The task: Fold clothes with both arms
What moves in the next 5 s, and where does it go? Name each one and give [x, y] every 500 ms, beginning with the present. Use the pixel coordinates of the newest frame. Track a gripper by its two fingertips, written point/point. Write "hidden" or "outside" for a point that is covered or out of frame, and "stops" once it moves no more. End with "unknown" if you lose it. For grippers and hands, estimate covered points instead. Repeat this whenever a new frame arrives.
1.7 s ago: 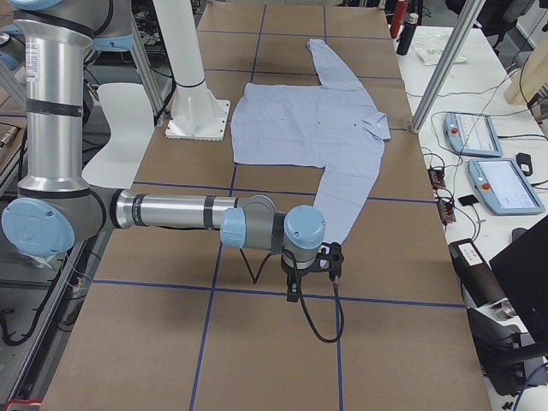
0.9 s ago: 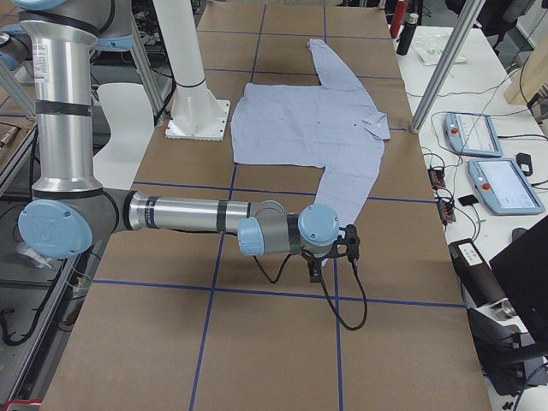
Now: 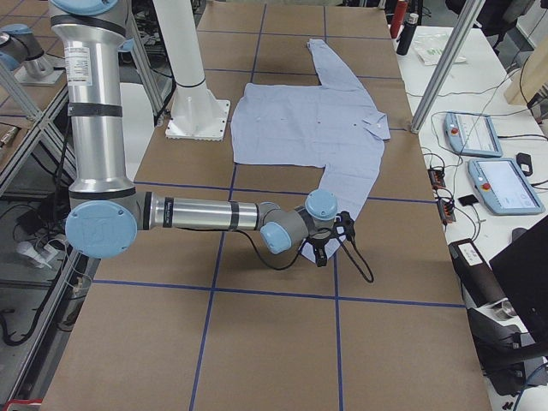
light blue shirt: [317, 135] [317, 135] [317, 135] [317, 135] [317, 135] [317, 135] [317, 135] [316, 133] [316, 129] [315, 125] [313, 122]
robot's right gripper: [313, 236]/[319, 261] [311, 230]/[315, 252] [306, 234]/[309, 257] [304, 239]/[306, 262] [303, 243]/[305, 261] [305, 240]/[306, 253] [308, 239]/[309, 248] [313, 226]/[313, 228] [330, 182]/[330, 183] [340, 130]/[340, 131] [343, 94]/[344, 95]

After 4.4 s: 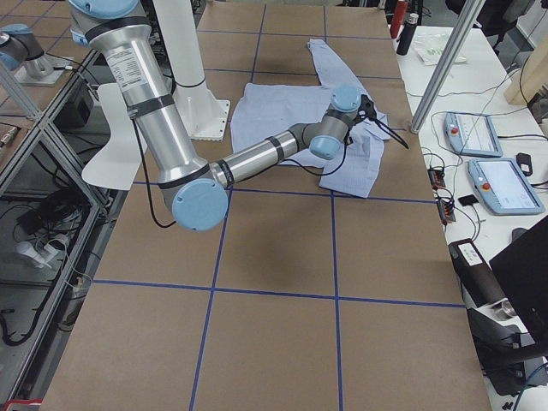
robot's left gripper: outside/[322, 1] outside/[322, 1] outside/[322, 3] outside/[322, 3] outside/[322, 3] outside/[322, 3] outside/[322, 3] [328, 1]/[325, 9] [320, 23]/[321, 29] [314, 36]/[317, 42] [312, 39]/[315, 45]
robot's right gripper: [339, 136]/[340, 138] [343, 98]/[344, 99] [344, 85]/[345, 86] [337, 94]/[338, 95] [330, 101]/[331, 102] [325, 100]/[328, 103] [320, 91]/[330, 101] [318, 88]/[327, 99] [313, 91]/[320, 103] [310, 99]/[316, 111] [311, 100]/[316, 113]

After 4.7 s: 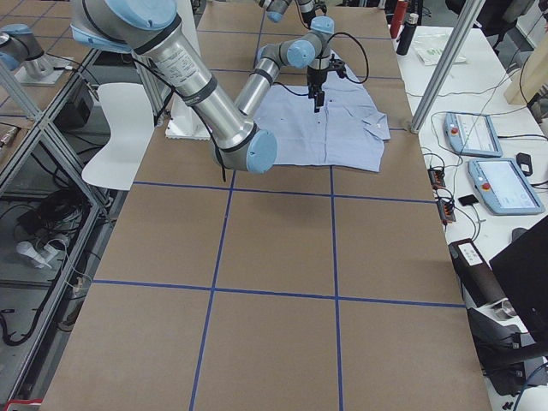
robot's left gripper: [313, 37]/[316, 44] [312, 40]/[315, 46] [311, 42]/[314, 47] [312, 42]/[314, 47] [313, 44]/[313, 45] [315, 43]/[315, 43] [318, 40]/[318, 40] [331, 37]/[331, 37] [344, 37]/[344, 37] [345, 53]/[345, 53] [337, 66]/[338, 67]
robot's right gripper: [310, 99]/[316, 112] [310, 100]/[316, 113] [310, 101]/[316, 113] [311, 101]/[316, 114] [311, 102]/[316, 115] [311, 106]/[316, 119] [311, 119]/[316, 132] [310, 132]/[314, 147] [312, 145]/[315, 160] [312, 157]/[315, 173] [312, 162]/[316, 179]

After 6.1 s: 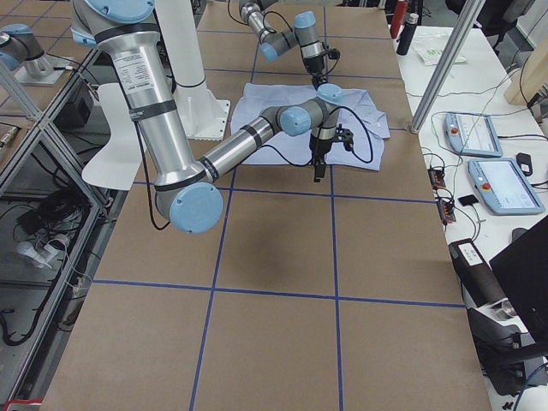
robot's left gripper: [322, 103]/[322, 103] [304, 118]/[304, 118] [304, 123]/[304, 124] [303, 118]/[305, 119] [301, 111]/[303, 113] [295, 91]/[298, 96] [297, 79]/[300, 85] stops
robot's right gripper: [313, 165]/[316, 181] [314, 167]/[317, 184] [314, 168]/[317, 185] [317, 171]/[320, 187] [316, 159]/[319, 177] [296, 143]/[298, 161] [269, 141]/[269, 159] [248, 147]/[246, 164] [240, 151]/[238, 167] [236, 155]/[234, 169] [234, 155]/[233, 167]

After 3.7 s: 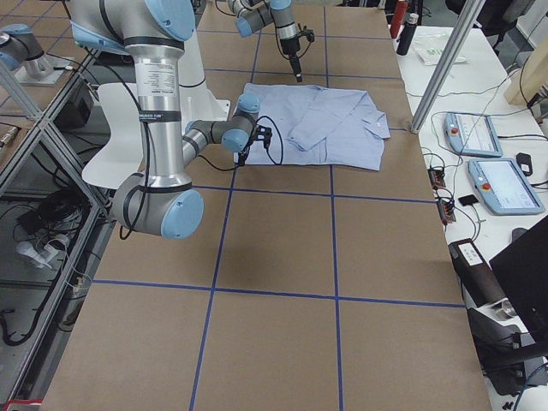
robot's left gripper: [297, 77]/[300, 83] [297, 76]/[299, 81] [297, 76]/[300, 81] [297, 76]/[300, 81] [298, 76]/[300, 81] [298, 76]/[300, 81] [299, 75]/[301, 80] [294, 70]/[297, 76] [285, 61]/[288, 68] [277, 55]/[279, 61] [258, 69]/[262, 75]
robot's right gripper: [243, 149]/[241, 166] [238, 153]/[236, 168] [235, 155]/[233, 168] [234, 156]/[233, 166] [234, 159]/[233, 165] [233, 161]/[233, 163] [234, 159]/[234, 159] [236, 151]/[236, 151] [242, 143]/[242, 144] [247, 140]/[247, 140] [247, 138]/[247, 139]

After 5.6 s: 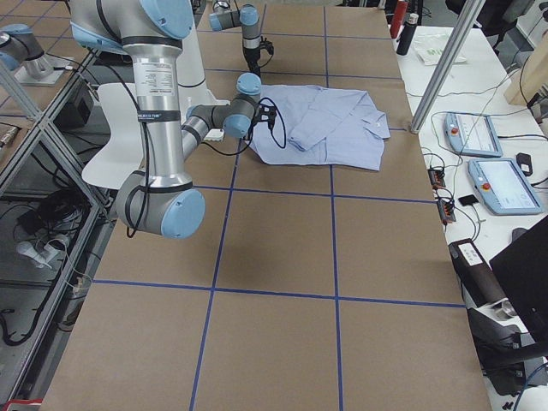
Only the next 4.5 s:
light blue shirt: [313, 124] [313, 124] [313, 124] [313, 124] [313, 124] [311, 123] [310, 122] [308, 121] [304, 120] [301, 119]
robot's left gripper: [253, 79]/[257, 86] [252, 81]/[256, 88] [250, 83]/[252, 89] [249, 84]/[251, 88] [248, 84]/[249, 87] [247, 86]/[248, 87] [246, 82]/[247, 82] [240, 73]/[240, 73] [231, 69]/[231, 70] [233, 62]/[233, 62]
robot's right gripper: [248, 138]/[248, 138] [248, 138]/[248, 138] [248, 139]/[248, 139] [248, 139]/[248, 139] [248, 139]/[248, 139] [249, 139]/[249, 139] [249, 138]/[249, 138] [243, 126]/[243, 127] [233, 119]/[233, 119] [236, 116]/[236, 116]

